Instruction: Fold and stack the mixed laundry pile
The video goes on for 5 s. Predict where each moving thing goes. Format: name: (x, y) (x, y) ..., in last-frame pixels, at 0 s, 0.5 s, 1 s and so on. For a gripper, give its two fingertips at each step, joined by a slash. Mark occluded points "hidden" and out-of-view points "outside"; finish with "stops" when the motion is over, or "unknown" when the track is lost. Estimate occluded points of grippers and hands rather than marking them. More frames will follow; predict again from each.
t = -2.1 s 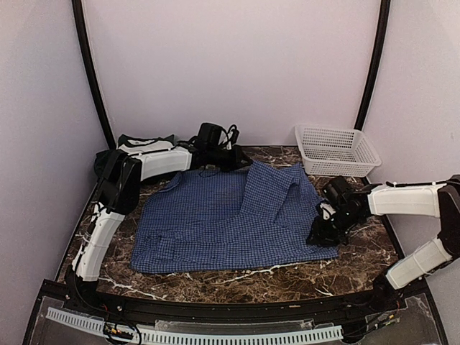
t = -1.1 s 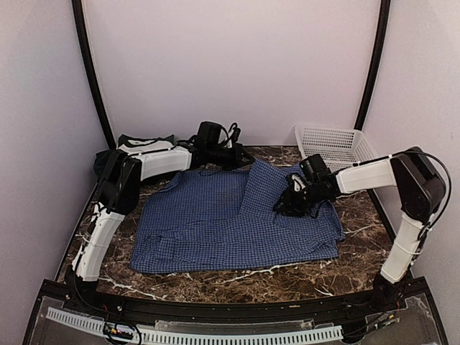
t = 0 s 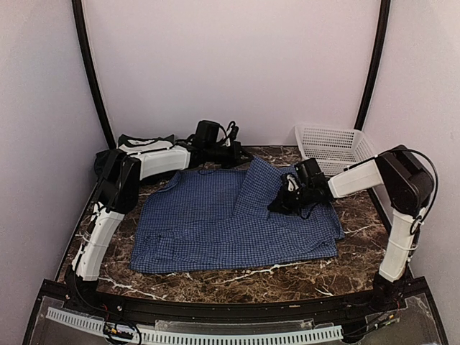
blue checked shirt: (236, 220) (236, 220) (236, 219) (237, 218) (237, 217) (239, 215) (242, 215) (247, 220) (251, 225) (250, 228) (244, 230)
robot's left gripper: (253, 159)/(253, 159) (235, 175)/(246, 171) (181, 155)/(196, 154) (175, 167)/(188, 170) (174, 172)/(177, 174) (173, 174)/(173, 174) (159, 176)/(159, 176) (156, 192)/(156, 193) (151, 208)/(151, 209) (154, 225)/(155, 225) (153, 224)/(155, 232)
robot's right gripper: (268, 208)/(268, 208) (270, 190)/(270, 190) (278, 158)/(278, 158) (280, 152)/(281, 152) (284, 142)/(284, 142) (291, 128)/(291, 128) (309, 116)/(310, 116) (337, 138)/(337, 138) (353, 151)/(353, 151) (352, 172)/(352, 172) (341, 178)/(341, 178)

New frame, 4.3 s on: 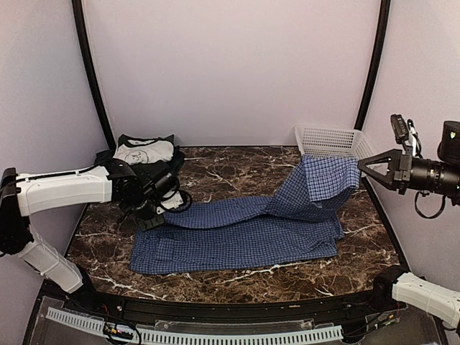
blue checked shirt: (252, 227) (246, 229) (240, 232) (237, 233) (236, 233) (236, 233) (236, 232) (236, 230) (236, 228) (235, 233) (235, 234)
robot's left gripper: (153, 217)/(154, 218) (156, 229)/(156, 229) (145, 177)/(163, 203) (150, 159)/(175, 179) (172, 187)/(194, 203) (192, 208)/(214, 220) (215, 216)/(222, 219) (225, 194)/(225, 195) (213, 191)/(213, 191) (198, 214)/(198, 214) (180, 219)/(189, 215)
robot's right gripper: (357, 164)/(357, 165) (345, 178)/(345, 178) (322, 178)/(322, 178) (259, 181)/(260, 181) (226, 196)/(227, 196) (223, 192)/(234, 194) (274, 188)/(288, 191) (274, 180)/(287, 182) (275, 196)/(286, 197) (278, 200)/(291, 201) (281, 188)/(294, 189)

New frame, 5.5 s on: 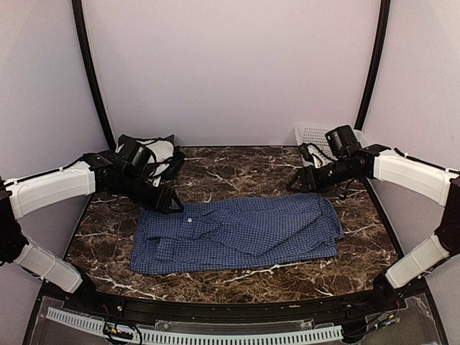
robot's left gripper: (171, 208)/(183, 210) (177, 228)/(190, 228) (180, 231)/(193, 229) (177, 230)/(191, 227) (176, 233)/(189, 231) (184, 228)/(185, 228) (184, 223)/(184, 223) (184, 222)/(184, 222) (184, 222)/(184, 222) (184, 218)/(184, 218) (175, 226)/(178, 226)
robot's right gripper: (286, 189)/(299, 189) (262, 220)/(271, 216) (246, 253)/(255, 242) (241, 256)/(248, 245) (249, 250)/(249, 249) (253, 243)/(253, 243) (248, 251)/(254, 242) (236, 256)/(242, 247) (243, 249)/(244, 249) (249, 241)/(249, 241) (238, 261)/(246, 245)

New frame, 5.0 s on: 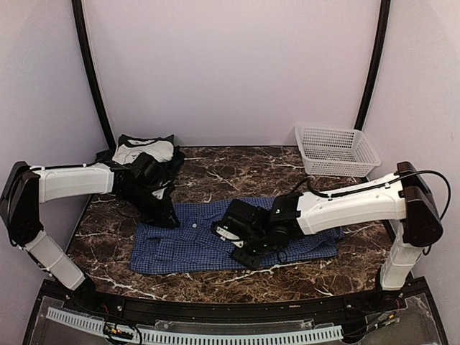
blue checked shirt: (235, 234) (235, 233) (236, 233) (236, 233) (234, 232) (218, 229) (198, 225) (198, 223) (204, 217) (229, 224) (245, 227)
robot's left gripper: (174, 227)/(179, 226) (182, 230)/(194, 226) (191, 226)/(192, 226) (176, 221)/(188, 219) (177, 206)/(191, 206) (158, 230)/(172, 228) (157, 217)/(171, 215) (164, 210)/(178, 212) (170, 226)/(183, 230) (216, 251)/(227, 258) (240, 257)/(251, 262)
robot's right gripper: (237, 262)/(246, 245) (254, 230)/(268, 219) (262, 245)/(277, 236) (262, 245)/(277, 236) (273, 240)/(290, 234) (255, 226)/(271, 219) (239, 195)/(255, 188) (252, 212)/(267, 208) (254, 193)/(268, 193) (257, 186)/(270, 185) (254, 182)/(267, 180)

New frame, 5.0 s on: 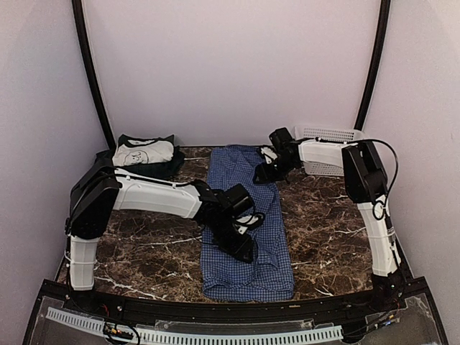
blue checked shirt: (245, 227) (245, 227) (245, 227) (245, 227) (245, 227) (245, 227) (245, 227) (244, 226) (244, 221) (244, 198) (245, 189)
robot's left gripper: (240, 257)/(251, 262) (231, 229)/(246, 234) (188, 224)/(213, 226) (191, 269)/(208, 266) (203, 293)/(213, 294) (195, 292)/(208, 292) (200, 283)/(211, 281) (206, 287)/(208, 287) (215, 269)/(215, 269) (216, 222)/(217, 222) (215, 187)/(215, 187)
robot's right gripper: (254, 182)/(267, 180) (271, 153)/(288, 150) (293, 159)/(310, 163) (291, 242)/(304, 247) (286, 273)/(296, 277) (282, 280)/(295, 285) (278, 277)/(289, 282) (282, 281)/(283, 282) (281, 264)/(282, 264) (280, 218)/(280, 218) (274, 186)/(275, 186)

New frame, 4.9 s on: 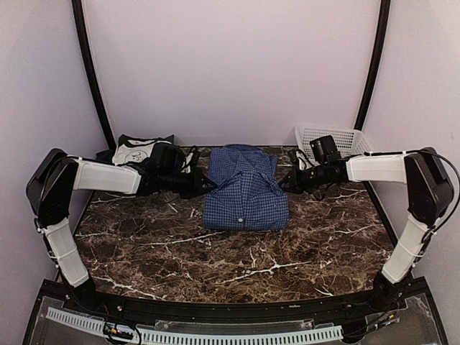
robot's left gripper: (216, 188)/(216, 187) (217, 190)/(217, 190) (213, 184)/(217, 181) (190, 165)/(199, 156) (204, 184)/(214, 177) (209, 184)/(217, 179) (210, 183)/(219, 179) (213, 181)/(213, 181) (205, 180)/(209, 177) (213, 167)/(227, 158) (225, 210)/(237, 199)
robot's right gripper: (276, 188)/(277, 188) (275, 184)/(275, 185) (270, 178)/(275, 181) (271, 144)/(282, 151) (279, 174)/(290, 181) (277, 185)/(288, 192) (273, 175)/(282, 180) (273, 173)/(277, 175) (270, 166)/(278, 171) (257, 170)/(266, 180) (246, 194)/(254, 207)

